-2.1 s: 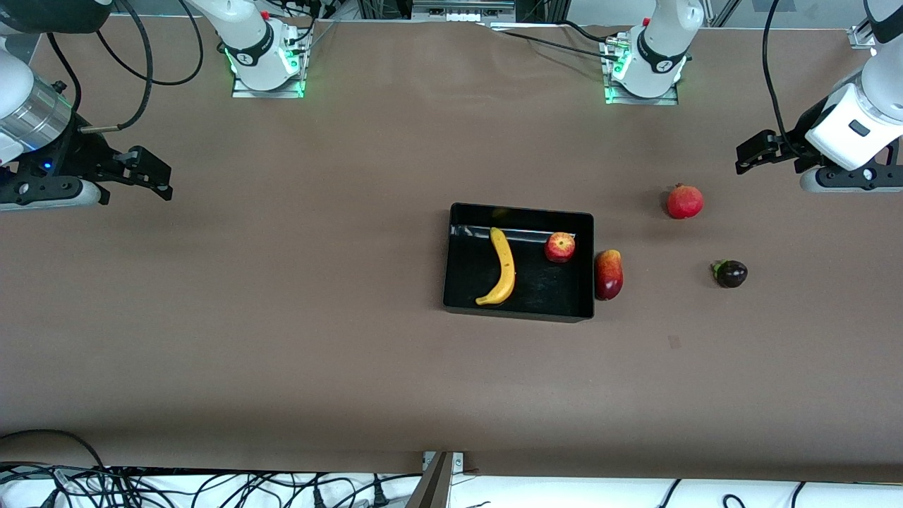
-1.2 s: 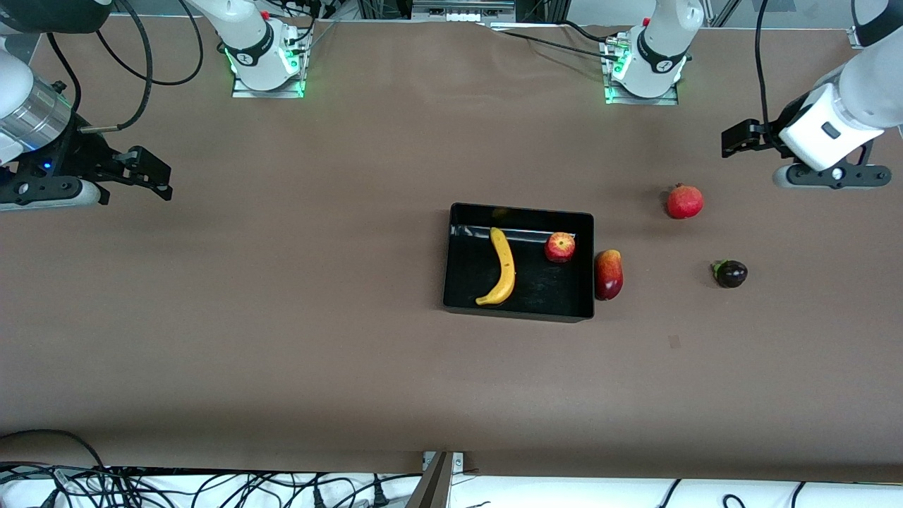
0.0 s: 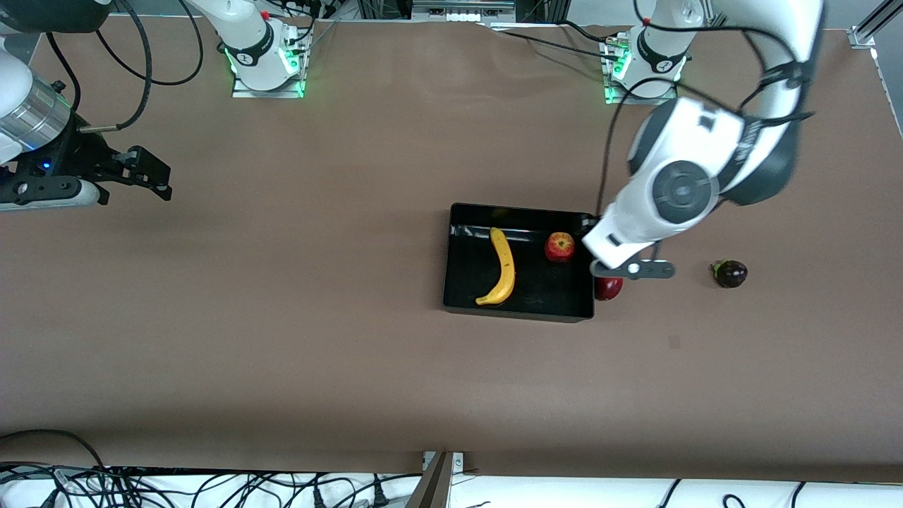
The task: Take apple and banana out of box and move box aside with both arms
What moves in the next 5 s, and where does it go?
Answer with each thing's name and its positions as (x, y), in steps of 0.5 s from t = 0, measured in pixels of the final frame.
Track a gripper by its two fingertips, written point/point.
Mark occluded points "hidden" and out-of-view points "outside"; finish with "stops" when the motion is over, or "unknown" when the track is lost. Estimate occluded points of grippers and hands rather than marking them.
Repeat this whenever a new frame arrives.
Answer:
small red-yellow apple: (560, 247) (560, 247) (560, 247) (560, 247) (560, 247) hidden hidden hidden hidden (645, 230) (645, 230)
robot's left gripper: (585, 231)/(631, 231) (533, 245)/(572, 242) (538, 243)/(576, 242) (537, 247)/(571, 247) (540, 251)/(567, 250) (589, 237)/(621, 236) (639, 230)/(668, 234) (628, 228)/(664, 235) (589, 236)/(630, 249) (507, 246)/(545, 254) (489, 255)/(525, 262)

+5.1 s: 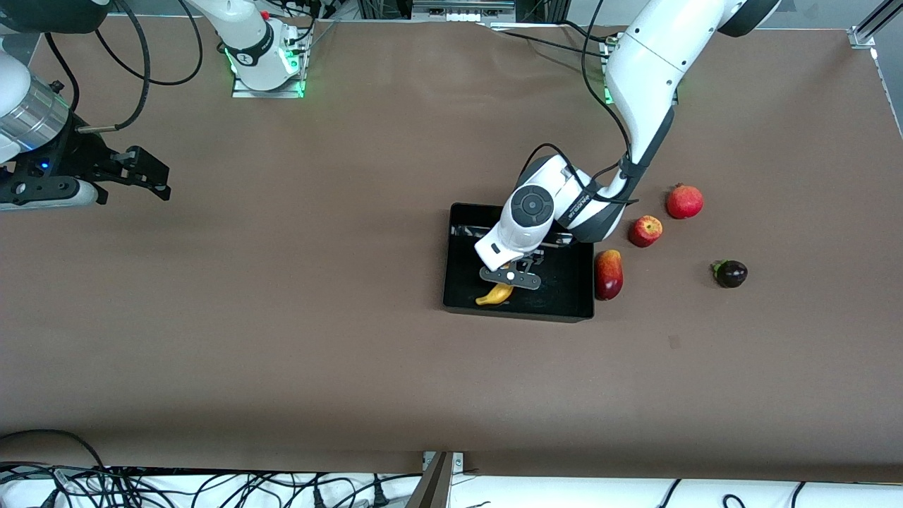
yellow banana: (501, 267) (505, 263) (560, 265) (664, 284) (677, 290) stops
black rectangular box: (519, 262) (519, 262) (519, 262) (519, 262) (519, 262) (519, 262) (519, 262) (519, 262) (519, 262) (494, 270) (411, 283)
robot's left gripper: (492, 256)/(523, 261) (504, 262)/(517, 264) (560, 250)/(576, 250) (673, 275)/(688, 275) (676, 287)/(697, 288) (675, 272)/(718, 277) (698, 251)/(751, 257) (741, 206)/(796, 204) stops
robot's right gripper: (108, 199)/(165, 196) (108, 199)/(165, 196) (108, 199)/(165, 196) (125, 205)/(181, 200) (203, 223)/(252, 214) (308, 223)/(353, 223) (404, 225)/(444, 229) (435, 228)/(472, 231) (447, 243)/(458, 244) (437, 251)/(438, 251) (337, 271)/(338, 271)

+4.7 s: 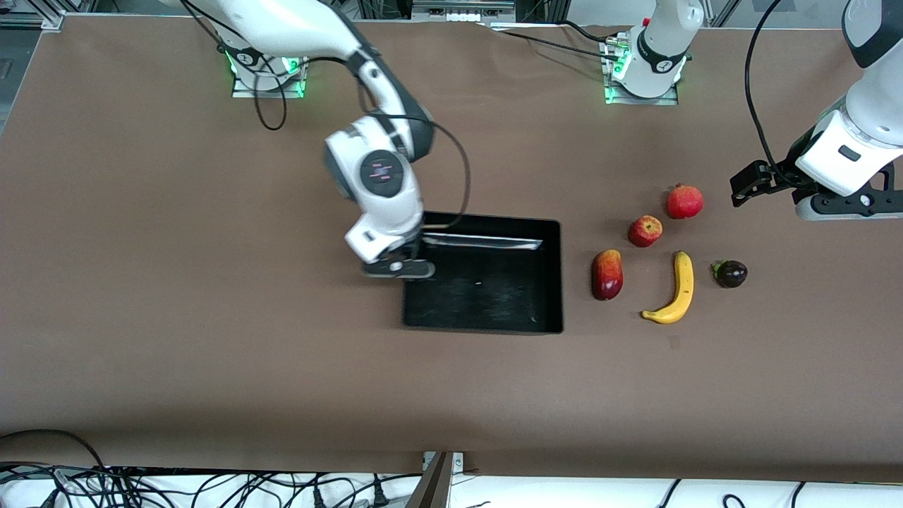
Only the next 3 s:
black rectangular box: (483, 274) (355, 289) (275, 275) (263, 258) stops
robot's right gripper: (406, 256)/(407, 257) (280, 276)/(281, 275) (207, 263)/(208, 263) (205, 247)/(206, 247) (195, 247)/(210, 247) (151, 254)/(194, 249) (115, 206)/(164, 197)

